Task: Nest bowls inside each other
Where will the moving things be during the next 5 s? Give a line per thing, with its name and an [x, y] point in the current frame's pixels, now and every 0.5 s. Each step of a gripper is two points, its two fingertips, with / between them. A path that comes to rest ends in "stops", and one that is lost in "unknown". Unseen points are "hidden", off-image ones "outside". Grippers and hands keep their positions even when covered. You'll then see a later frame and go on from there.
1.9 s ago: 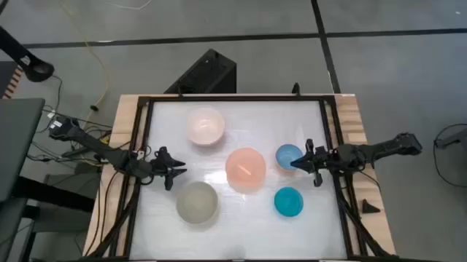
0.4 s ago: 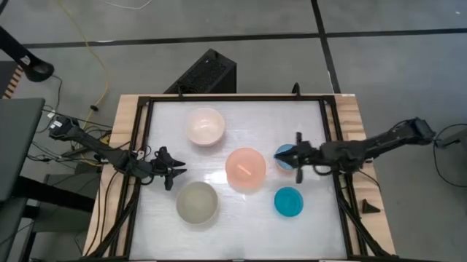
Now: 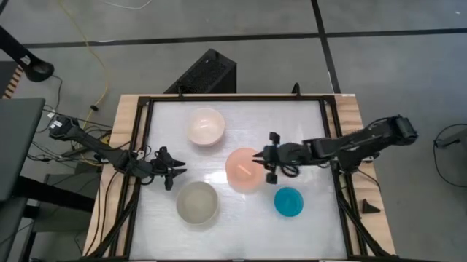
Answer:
peach bowl: [245, 169] [245, 169] [245, 169] [239, 167] [211, 123] [202, 120] [203, 123] stops
robot's right gripper: [251, 161]/[252, 155] [244, 156]/[247, 145] [246, 154]/[248, 145] [238, 144]/[238, 143] [218, 106]/[218, 104] [211, 106]/[211, 105] [210, 111]/[210, 110] [214, 115]/[216, 113] [209, 113]/[217, 108] [209, 103]/[219, 96] [215, 107]/[224, 100]

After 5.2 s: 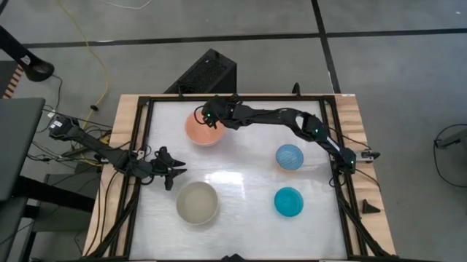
gray bowl: [197, 202] [197, 202] [197, 202] [197, 202] [198, 194] [199, 174] [201, 154] [201, 138] [201, 122] stops
robot's right gripper: [215, 107]/[224, 101] [208, 139]/[215, 128] [220, 215]/[213, 203] [220, 213]/[211, 204] [218, 211]/[212, 207] [225, 212]/[223, 211] [217, 168]/[215, 166] [209, 135]/[208, 133] stops

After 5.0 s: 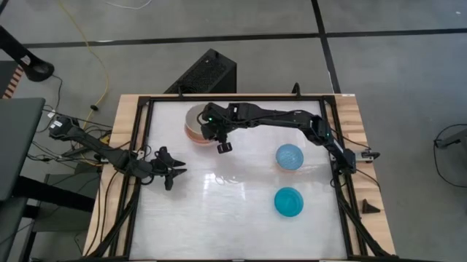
robot's right gripper: [210, 136]/[209, 133] [209, 138]/[207, 134] [205, 139]/[204, 128] [201, 137]/[202, 130] [202, 136]/[203, 131] [213, 138]/[213, 133] [263, 168]/[263, 162] [285, 177]/[286, 171] [285, 168]/[288, 155] [281, 170]/[284, 158] [283, 165]/[284, 164]

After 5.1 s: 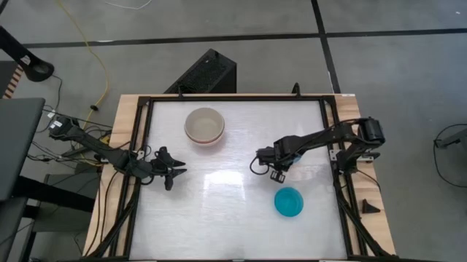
light blue bowl: [288, 154] [265, 142] [228, 127] [213, 123] [204, 122] [205, 125] stops
robot's right gripper: [283, 165]/[284, 163] [271, 158]/[272, 156] [225, 144]/[225, 142] [207, 132]/[207, 130] [201, 134]/[201, 133] [204, 138]/[204, 136] [206, 136]/[206, 128] [218, 141]/[218, 129] [237, 151]/[238, 139] [265, 197]/[267, 183] [285, 220]/[291, 208]

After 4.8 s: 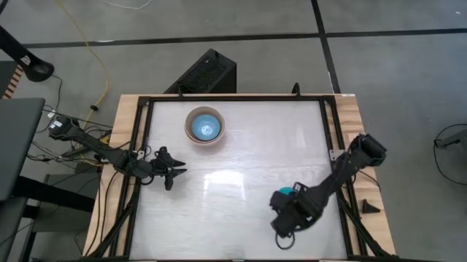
teal bowl: [288, 202] [288, 202] [288, 202] [282, 193] [273, 180] [230, 141] [204, 119] [207, 121] [209, 122] stops
robot's right gripper: [284, 214]/[289, 202] [280, 216]/[286, 205] [275, 211]/[283, 202] [277, 210]/[281, 204] [272, 198]/[273, 197] [225, 157]/[225, 156] [200, 133]/[200, 132] [202, 134]/[202, 131] [206, 134]/[207, 126] [201, 136]/[203, 125] [193, 121]/[195, 109]

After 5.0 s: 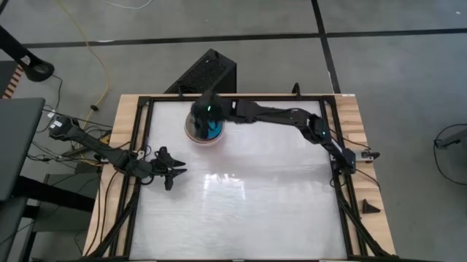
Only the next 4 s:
robot's right gripper: [193, 121]/[195, 109] [182, 113]/[186, 107] [187, 115]/[190, 109] [184, 109]/[187, 103] [235, 147]/[235, 141] [268, 164]/[268, 161] [282, 169]/[282, 166] stops

